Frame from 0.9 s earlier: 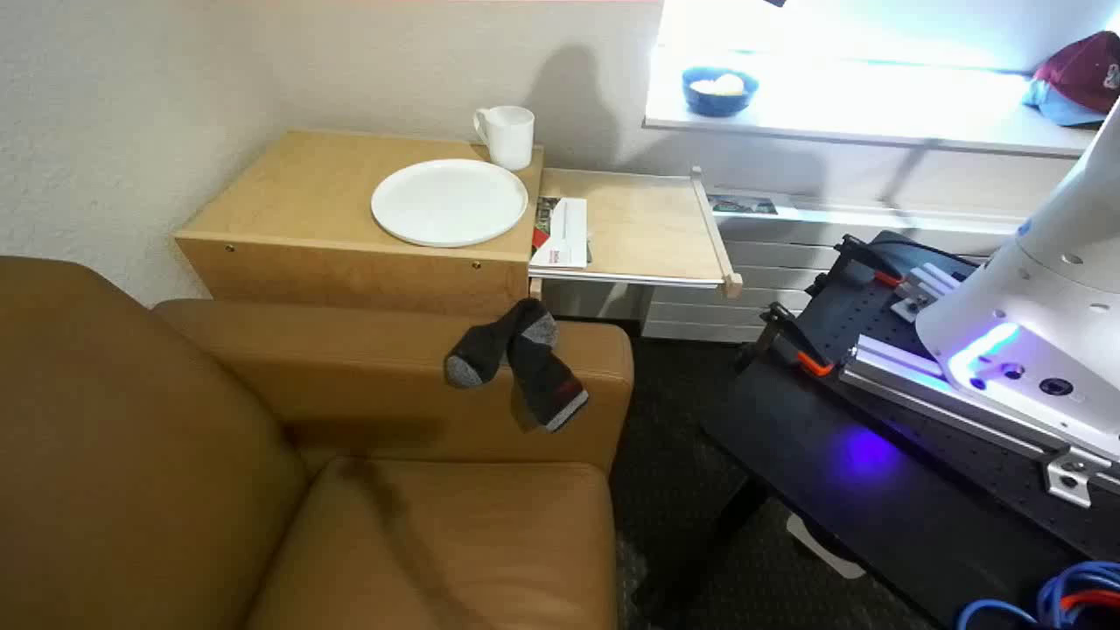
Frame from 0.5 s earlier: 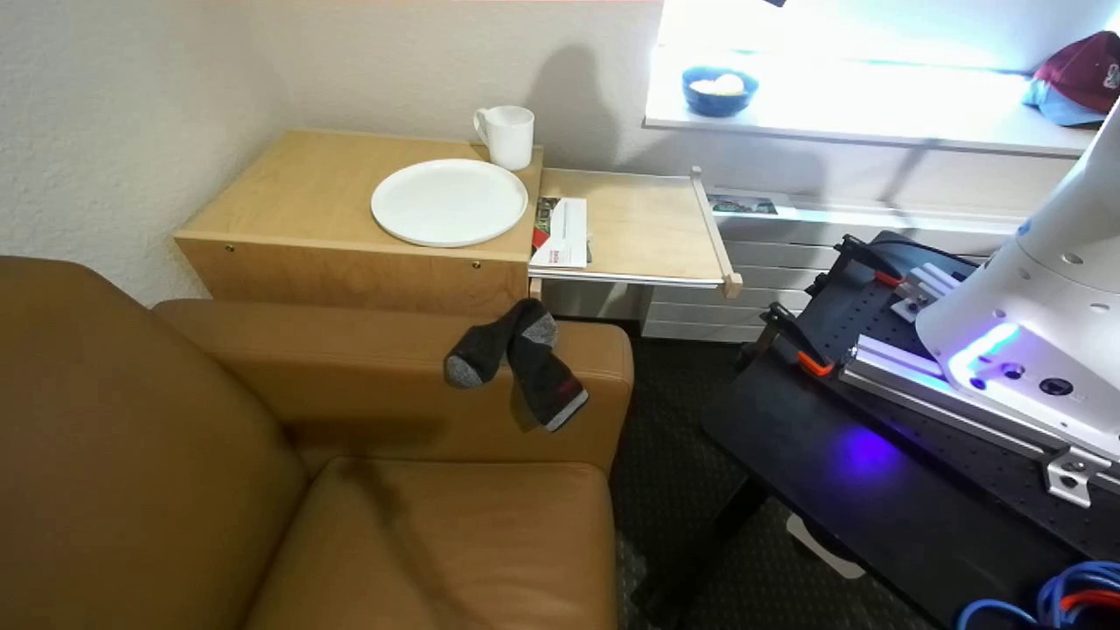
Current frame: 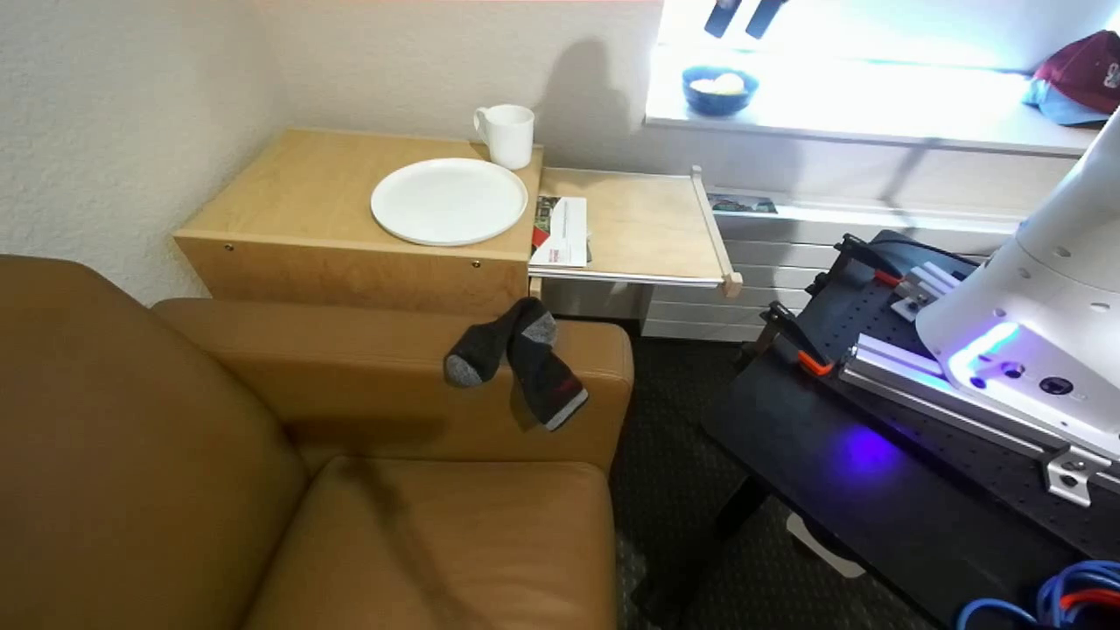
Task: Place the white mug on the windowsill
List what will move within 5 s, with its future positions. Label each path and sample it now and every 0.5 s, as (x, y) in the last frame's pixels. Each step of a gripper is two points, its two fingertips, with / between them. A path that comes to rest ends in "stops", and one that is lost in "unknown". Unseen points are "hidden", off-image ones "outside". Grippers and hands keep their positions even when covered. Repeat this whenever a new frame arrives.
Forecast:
gripper: (749, 34)/(715, 34) (709, 73)/(662, 65) (691, 115)/(635, 110) (615, 109)/(557, 93) (603, 106)/(551, 85) (585, 94)/(543, 68) (589, 116)/(550, 93) (559, 130)/(524, 103) (540, 138)/(506, 112) (547, 153)/(516, 133) (537, 155)/(524, 147)

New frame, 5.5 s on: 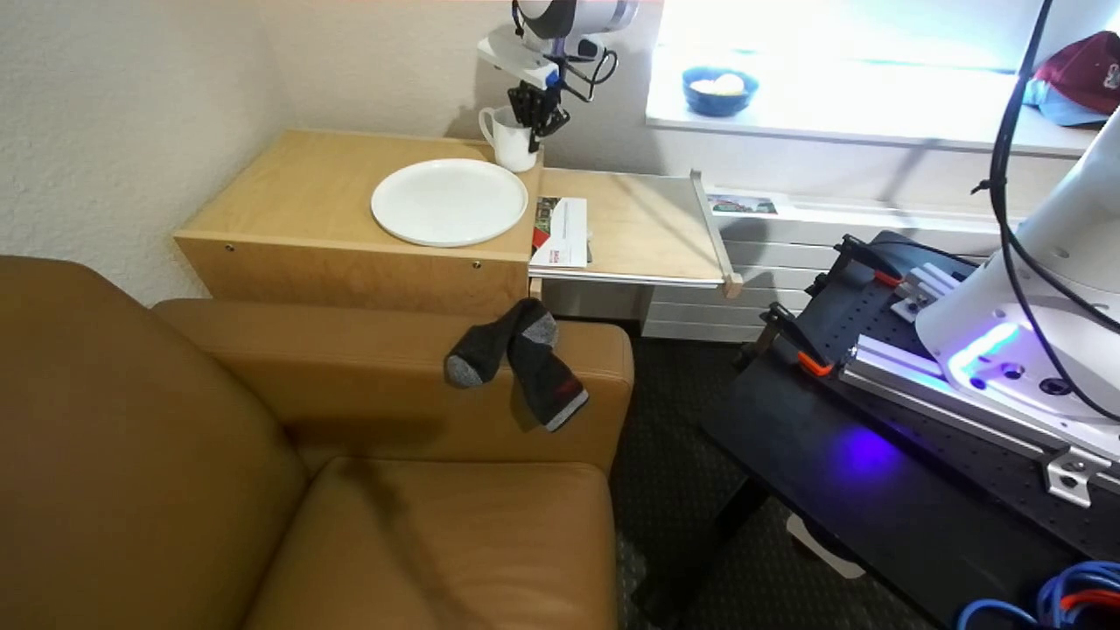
white mug: (513, 138) (543, 101) (604, 77) (720, 92) (783, 101) (780, 87) (800, 76) (806, 85) stops
gripper: (533, 151)/(531, 150) (549, 112)/(546, 111) (626, 83)/(624, 82) (743, 93)/(741, 92) (805, 103)/(803, 103) (781, 93)/(780, 92) (818, 70)/(818, 69) (795, 93)/(796, 92) (791, 93)/(793, 93) (783, 98)/(790, 97) (779, 72)/(800, 67)

